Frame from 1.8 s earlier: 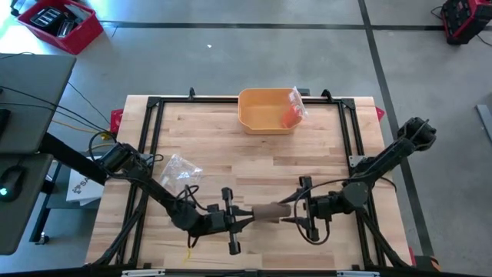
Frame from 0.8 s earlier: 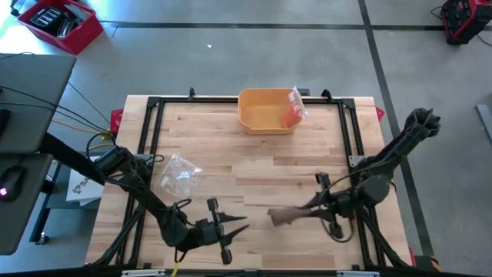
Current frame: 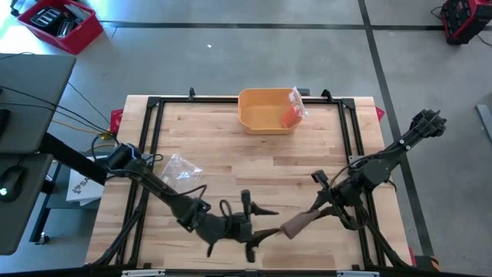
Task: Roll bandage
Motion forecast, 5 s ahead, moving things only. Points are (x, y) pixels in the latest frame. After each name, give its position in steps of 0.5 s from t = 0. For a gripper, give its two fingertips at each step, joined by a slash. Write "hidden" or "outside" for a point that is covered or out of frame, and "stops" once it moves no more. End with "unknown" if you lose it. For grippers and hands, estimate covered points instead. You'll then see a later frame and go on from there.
brown elastic bandage: (299, 223) (298, 221) (296, 219) (287, 213) (275, 204) (266, 190) (269, 189) (284, 202) (288, 212) (278, 216) (272, 228)
robot's left gripper: (278, 215)/(280, 230) (282, 214)/(284, 229) (286, 211)/(287, 222) (287, 211)/(287, 212) (267, 187)/(267, 188) (255, 169)/(255, 169) (252, 161)/(252, 161) (244, 151)/(244, 151) (250, 196)/(250, 196) (249, 265)/(249, 265) (244, 267)/(244, 268)
robot's right gripper: (311, 218)/(309, 215) (308, 214)/(306, 212) (307, 214)/(306, 211) (304, 210)/(302, 205) (304, 213)/(300, 202) (282, 218)/(279, 209) (284, 219)/(284, 218) (328, 270)/(328, 270) (333, 225)/(333, 225) (300, 145)/(300, 145) (265, 193)/(265, 193)

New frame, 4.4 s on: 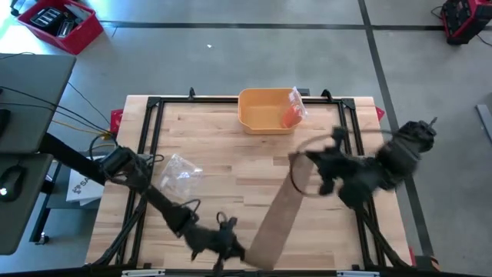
brown elastic bandage: (280, 214) (273, 226) (269, 229) (268, 217) (267, 206) (263, 197) (258, 191) (262, 197) (274, 210) (278, 217) (280, 225)
robot's left gripper: (249, 255)/(249, 256) (243, 275)/(243, 275) (264, 237)/(264, 237) (257, 238)/(257, 238) (261, 223)/(262, 224) (255, 189)/(255, 189) (251, 185)/(252, 185) (241, 178)/(241, 178) (245, 187)/(245, 187) (258, 216)/(258, 216) (269, 252)/(269, 252)
robot's right gripper: (306, 152)/(306, 152) (269, 182)/(269, 182) (264, 205)/(264, 202) (273, 206)/(269, 195) (298, 219)/(292, 208) (290, 230)/(285, 219) (265, 213)/(262, 204) (281, 222)/(280, 222) (305, 244)/(305, 244) (294, 184)/(294, 184) (274, 182)/(274, 182)

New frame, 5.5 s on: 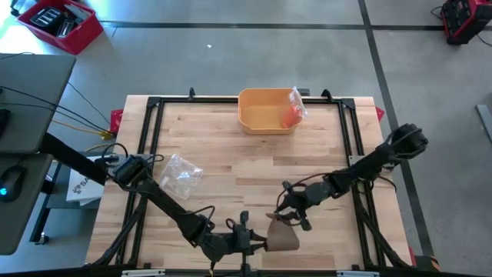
brown elastic bandage: (281, 235) (278, 232) (275, 218) (272, 205) (270, 197) (273, 200) (277, 208) (281, 219) (283, 230) (284, 231) (285, 234)
robot's left gripper: (272, 244)/(272, 244) (272, 236)/(272, 236) (273, 219)/(273, 219) (269, 193)/(270, 193) (268, 192)/(268, 192) (262, 187)/(262, 187) (269, 199)/(269, 199) (273, 232)/(273, 232) (274, 237)/(274, 237) stops
robot's right gripper: (276, 218)/(274, 213) (285, 210)/(282, 200) (308, 225)/(304, 214) (286, 220)/(284, 209) (274, 209)/(273, 202) (282, 227)/(282, 227) (289, 217)/(289, 217) (284, 194)/(284, 194) (275, 213)/(275, 213) (283, 214)/(281, 206) (287, 207)/(286, 198)

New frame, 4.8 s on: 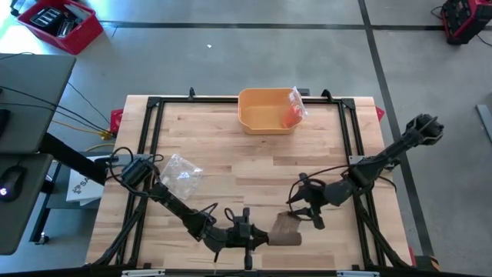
brown elastic bandage: (285, 231) (284, 239) (281, 209) (281, 205) (281, 202) (284, 209) (289, 222) (291, 227) (292, 230) (290, 232) (288, 227)
robot's left gripper: (274, 239)/(274, 239) (274, 238)/(274, 238) (276, 208)/(276, 208) (273, 189)/(273, 189) (268, 188)/(268, 188) (267, 191)/(267, 191) (280, 229)/(280, 229) (281, 233)/(281, 233) stops
robot's right gripper: (288, 213)/(286, 204) (288, 207)/(286, 197) (304, 218)/(302, 209) (287, 215)/(286, 208) (285, 212)/(285, 211) (305, 230)/(305, 229) (298, 197)/(298, 197) (291, 216)/(291, 216) (296, 219)/(293, 211) (303, 212)/(300, 201) (303, 210)/(301, 200)

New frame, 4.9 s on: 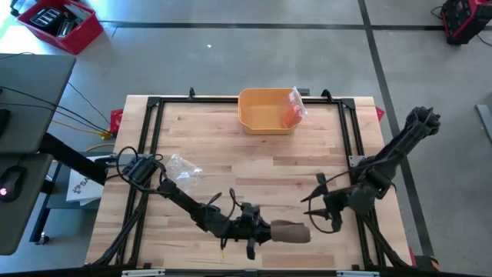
brown elastic bandage: (291, 232) (278, 207) (278, 205) (278, 207) (278, 208) (278, 209) (277, 207) stops
empty clear plastic bag: (180, 175) (180, 175) (180, 175) (180, 175) (180, 175) (180, 175) (180, 175) (180, 175) (197, 176) (238, 176) (262, 175)
robot's left gripper: (282, 233)/(282, 234) (271, 208)/(271, 208) (270, 205)/(270, 205) (267, 206)/(268, 206) (255, 206)/(260, 213) (235, 201)/(241, 208) (232, 208)/(238, 214) (210, 202)/(218, 207) (182, 187)/(188, 190) (233, 181)/(236, 183) (230, 185)/(233, 187)
robot's right gripper: (304, 212)/(301, 202) (307, 204)/(306, 194) (282, 209)/(281, 200) (279, 212)/(278, 205) (280, 212)/(279, 208) (280, 212)/(279, 208) (278, 207)/(276, 195) (294, 211)/(289, 198) (296, 218)/(291, 205) (295, 217)/(291, 203) (291, 180)/(295, 171)

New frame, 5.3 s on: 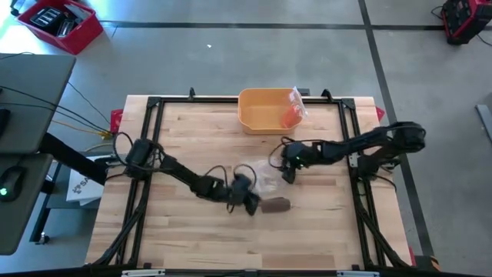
empty clear plastic bag: (261, 176) (252, 182) (246, 183) (241, 183) (239, 198) (241, 210) (243, 211) (249, 207) (260, 200) (264, 198) (265, 198)
robot's left gripper: (256, 196)/(259, 199) (251, 220)/(252, 220) (239, 201)/(239, 209) (237, 196)/(238, 200) (228, 217)/(228, 217) (239, 222)/(239, 222) (239, 221)/(239, 221) (217, 218)/(219, 223) (223, 202)/(226, 207) (246, 199)/(251, 212) (250, 195)/(255, 207)
robot's right gripper: (279, 170)/(283, 162) (269, 174)/(269, 162) (281, 216)/(278, 204) (287, 227)/(284, 214) (281, 230)/(275, 217) (259, 224)/(255, 212) (248, 220)/(247, 216) (253, 212)/(253, 212) (272, 196)/(272, 196) (275, 194)/(275, 194) (274, 192)/(274, 192)

